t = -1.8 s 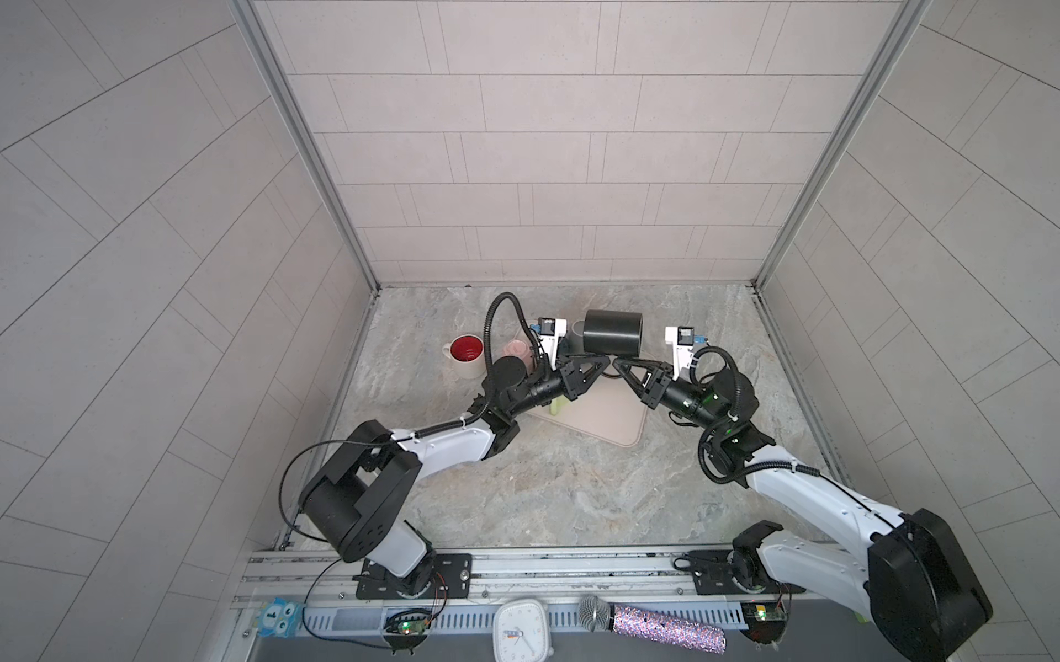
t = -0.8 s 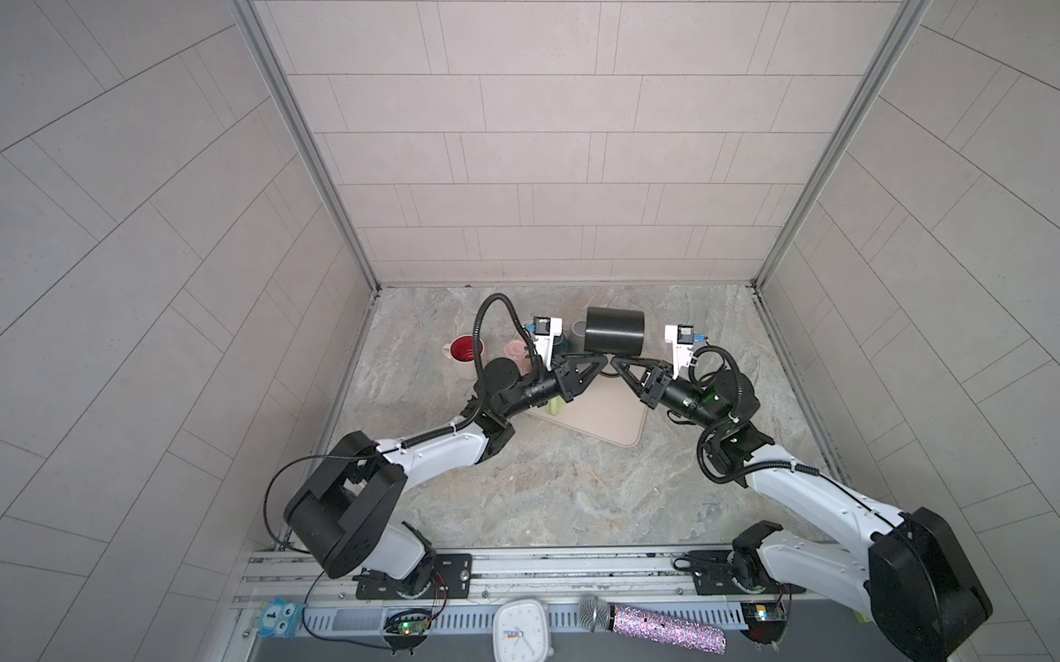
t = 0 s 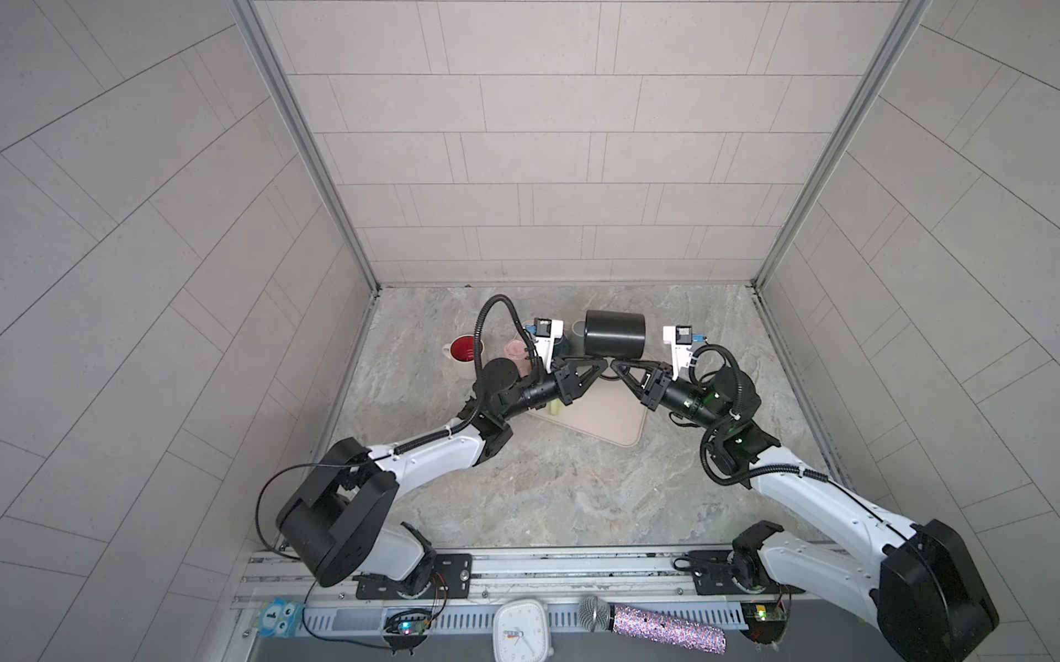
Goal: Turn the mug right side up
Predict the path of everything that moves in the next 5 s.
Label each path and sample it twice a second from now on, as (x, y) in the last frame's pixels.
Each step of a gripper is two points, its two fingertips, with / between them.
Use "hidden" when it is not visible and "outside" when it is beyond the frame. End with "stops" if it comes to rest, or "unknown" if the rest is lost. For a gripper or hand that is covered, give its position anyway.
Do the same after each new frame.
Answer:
black mug: (614, 338) (616, 338) (611, 338) (594, 347) (570, 352) (530, 355) (482, 359) (451, 367) stops
left gripper: (606, 362)/(605, 364) (605, 364)/(603, 366) (605, 364)/(603, 366) (593, 373)/(590, 373) (570, 378)/(567, 377) (531, 383)/(528, 382) (490, 387)/(487, 386) (464, 387)/(461, 386) (462, 390)/(459, 389) (462, 386)/(459, 384) (461, 381)/(456, 380)
right gripper: (611, 366)/(614, 361) (609, 367)/(614, 362) (609, 371)/(616, 364) (608, 374)/(619, 366) (617, 375)/(635, 367) (625, 378)/(650, 370) (628, 381)/(656, 372) (628, 395)/(654, 383) (631, 397)/(660, 386) (634, 397)/(664, 386) (638, 398)/(669, 387)

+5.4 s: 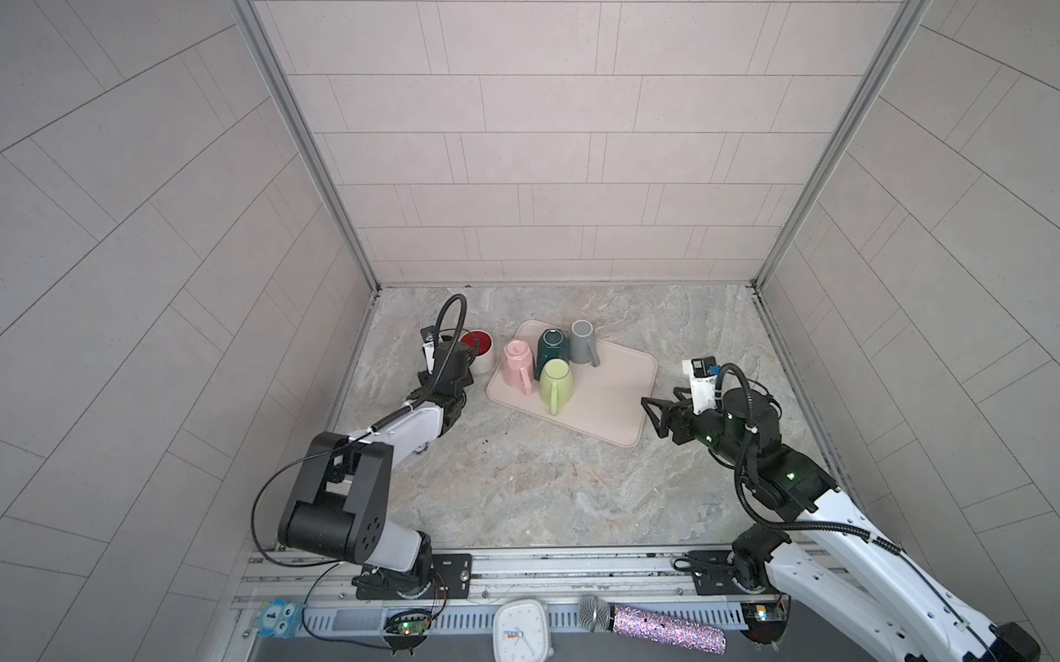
left gripper: (460, 377)/(454, 376) (472, 379)/(447, 374) (483, 384)/(451, 373) (490, 395)/(467, 380) (497, 410)/(485, 389) (504, 422)/(500, 397) stops
right gripper: (641, 399)/(672, 389) (642, 405)/(672, 398) (633, 411)/(659, 406) (608, 409)/(629, 404) (577, 404)/(595, 397) (553, 401)/(568, 391) (556, 401)/(568, 393) stops

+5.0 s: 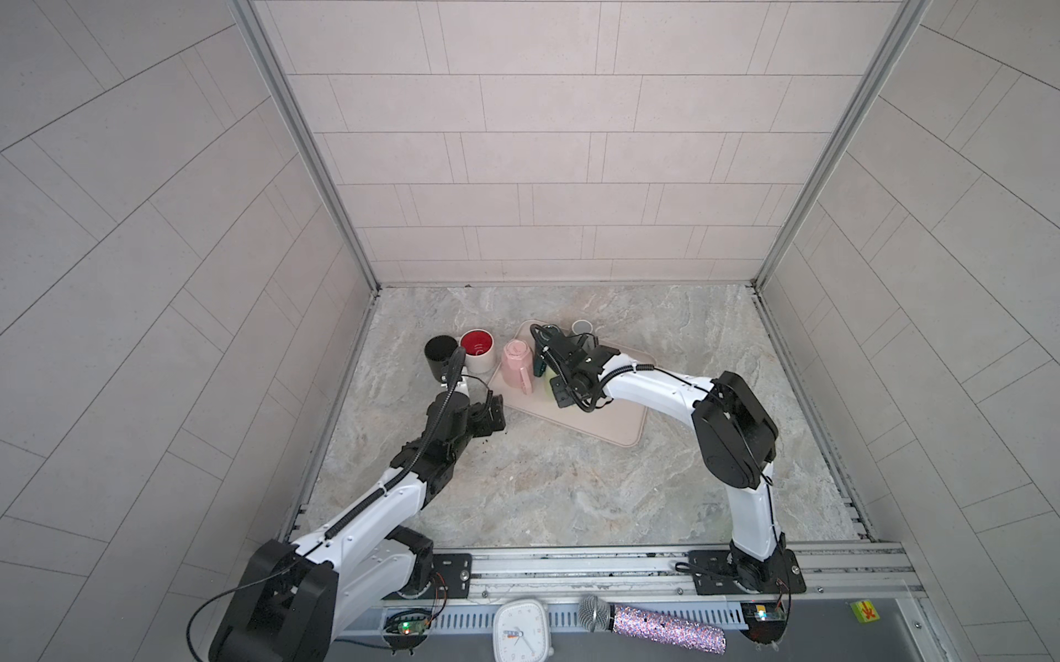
light green mug: (560, 381) (566, 381) (572, 382) (580, 385) (589, 375) (597, 365) (610, 360) (618, 358) stops
left gripper: (504, 424)/(502, 397) (504, 424)/(503, 397) (506, 424)/(504, 398) (511, 424)/(508, 398) (525, 419)/(527, 394) (540, 414)/(546, 389) (569, 407)/(578, 387) (592, 397)/(600, 383) (606, 393)/(613, 382) (614, 388)/(619, 381) (617, 383)/(621, 378)
right gripper: (558, 401)/(561, 397) (565, 401)/(568, 397) (573, 402)/(576, 399) (584, 405)/(587, 401) (593, 396)/(595, 392) (602, 387)/(603, 383) (609, 382)/(613, 379) (617, 381)/(620, 378) stops

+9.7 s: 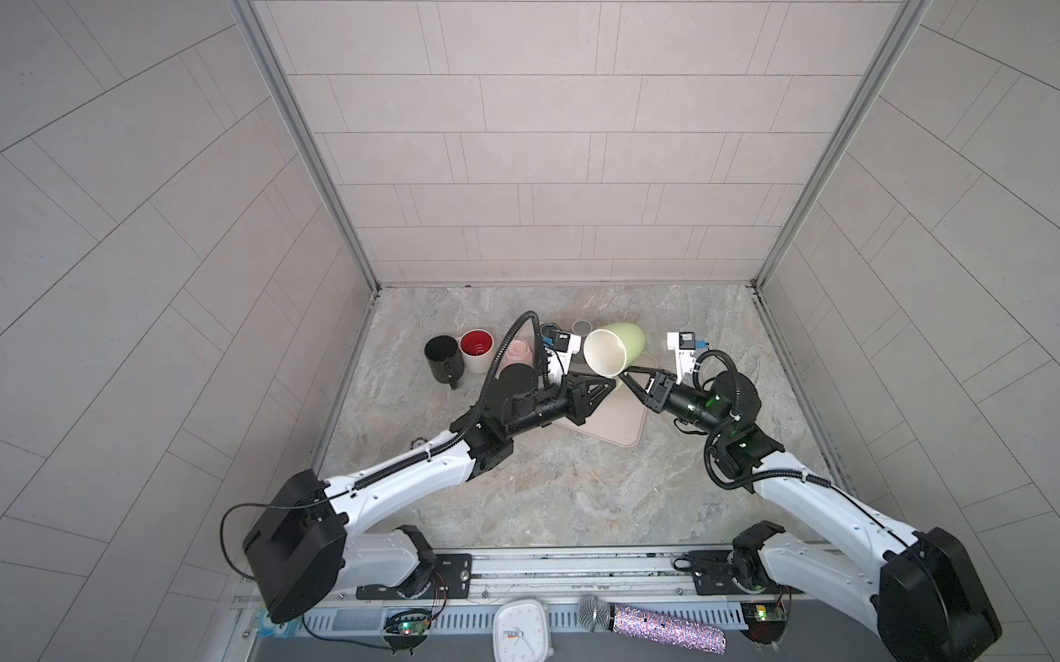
light green mug: (614, 349) (580, 449) (545, 548) (505, 543) (513, 526) (518, 526) (518, 526) (518, 526) (514, 524) (514, 509) (529, 481)
left gripper: (616, 384)/(614, 382) (611, 384)/(609, 382) (606, 384)/(605, 382) (560, 381)/(558, 374) (533, 405)/(538, 386) (520, 425)/(523, 398) (509, 442)/(511, 411) (488, 457)/(487, 425) (478, 444)/(470, 408) stops
right gripper: (619, 374)/(628, 367) (619, 375)/(627, 370) (618, 376)/(626, 372) (634, 391)/(648, 386) (626, 394)/(646, 387) (599, 445)/(622, 434) (566, 495)/(589, 481) (519, 519)/(543, 506) (502, 529)/(520, 521) (500, 521)/(508, 518) (513, 492)/(522, 489)

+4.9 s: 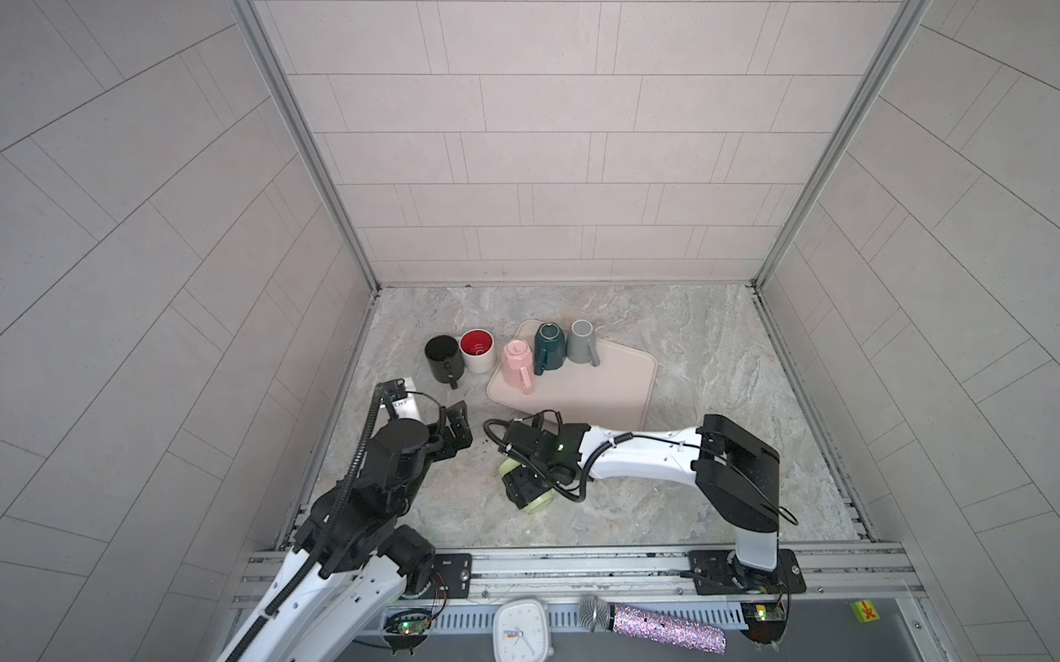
light green mug: (528, 485) (533, 466) (538, 448) (540, 437) (540, 437) (539, 435) (533, 427) (509, 417) (472, 399) (460, 391) (465, 389)
left gripper: (470, 440)/(462, 401) (490, 443)/(486, 410) (510, 446)/(509, 420) (527, 440)/(527, 420) (528, 431)/(528, 420) (527, 425)/(527, 420) (520, 423)/(520, 418) (499, 416)/(498, 411) (465, 400)/(463, 395) (460, 394)/(447, 386) (471, 387)/(453, 373)
right gripper: (512, 495)/(520, 492) (519, 482)/(528, 477) (526, 470)/(537, 463) (527, 463)/(540, 455) (528, 461)/(541, 453) (526, 457)/(544, 447) (520, 443)/(550, 432) (539, 426)/(569, 419) (590, 410)/(620, 409) (619, 417)/(649, 415) (624, 430)/(655, 427)

